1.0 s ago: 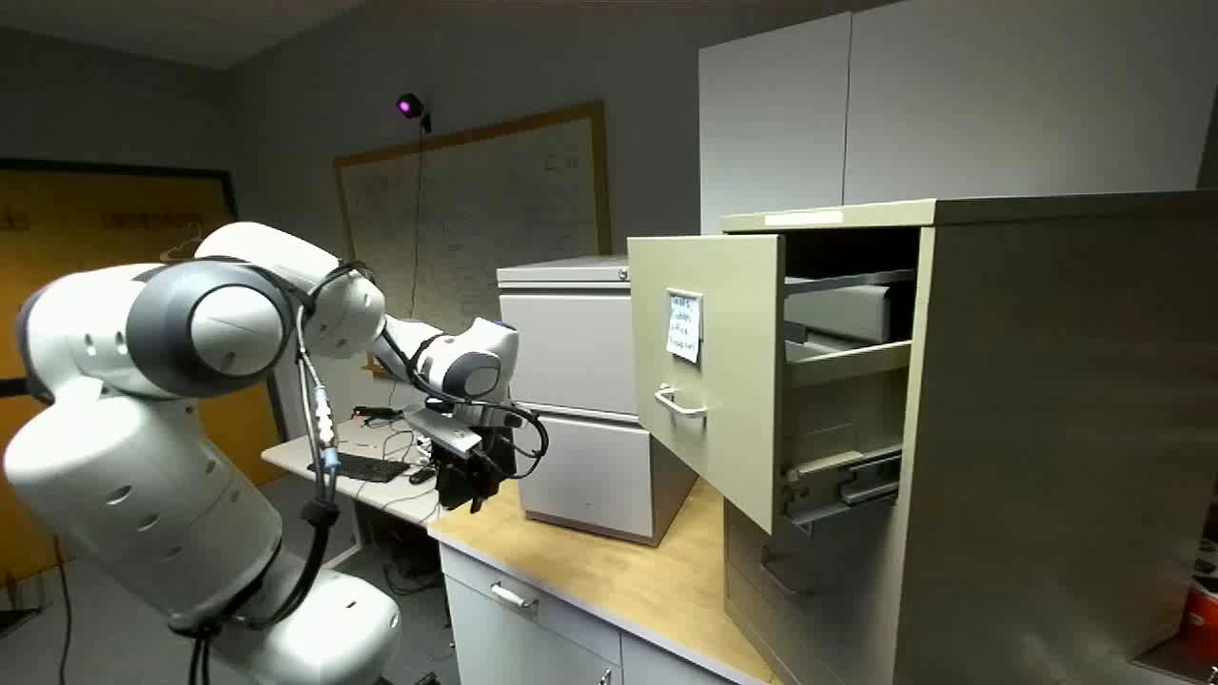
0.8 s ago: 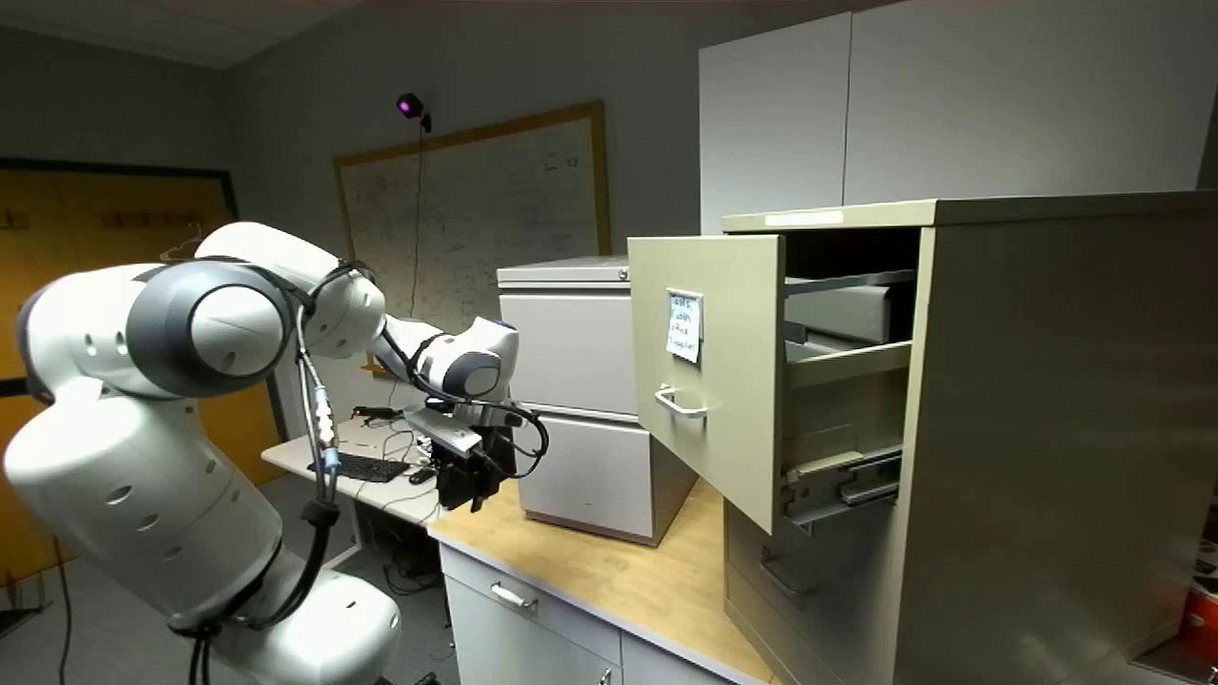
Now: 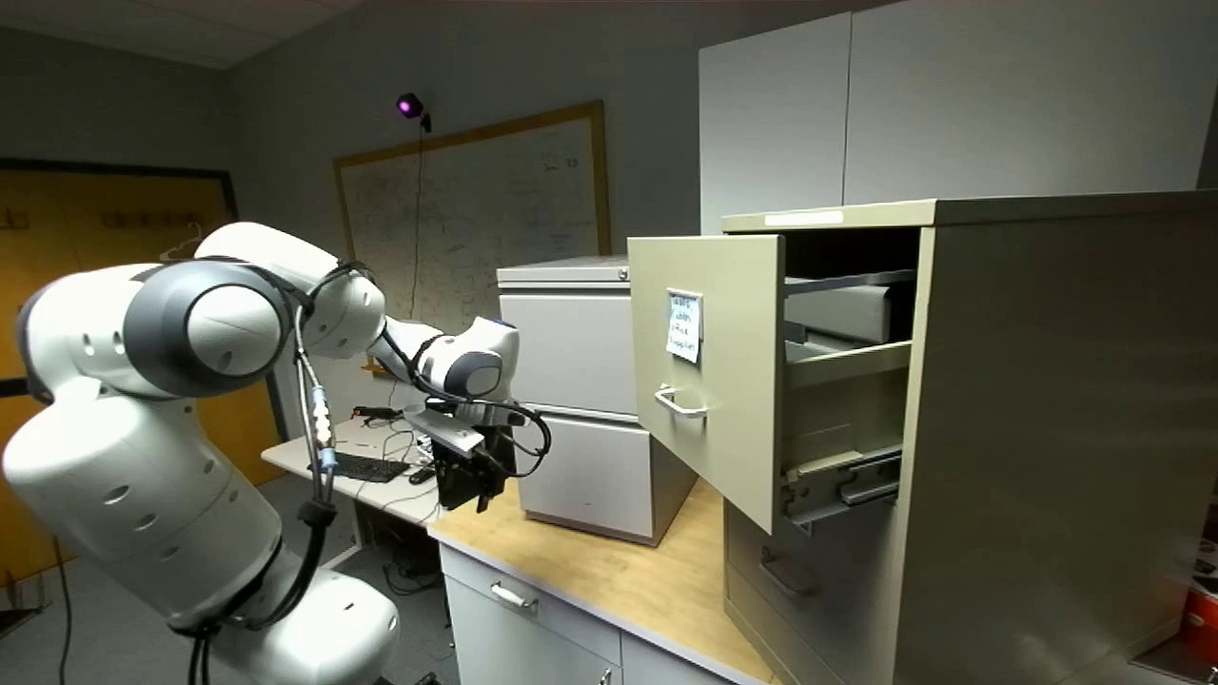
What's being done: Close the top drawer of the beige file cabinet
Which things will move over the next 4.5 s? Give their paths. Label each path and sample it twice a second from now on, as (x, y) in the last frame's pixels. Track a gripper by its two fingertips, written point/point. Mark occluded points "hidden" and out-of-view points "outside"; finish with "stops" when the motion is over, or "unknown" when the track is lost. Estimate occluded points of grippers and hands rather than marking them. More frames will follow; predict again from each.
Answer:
beige file cabinet drawer with paper label: (757, 367) (757, 367) (757, 367) (757, 367) (757, 367) (757, 367) (757, 367) (770, 365) (785, 360) (799, 356)
gripper: (479, 510)/(447, 489) (512, 493)/(489, 482) (537, 474)/(532, 472) (558, 439)/(558, 439) (582, 392)/(582, 392) (609, 374)/(609, 374) (627, 357)/(627, 357) (651, 353)/(651, 352) (678, 348)/(678, 348) (699, 346)/(698, 346)

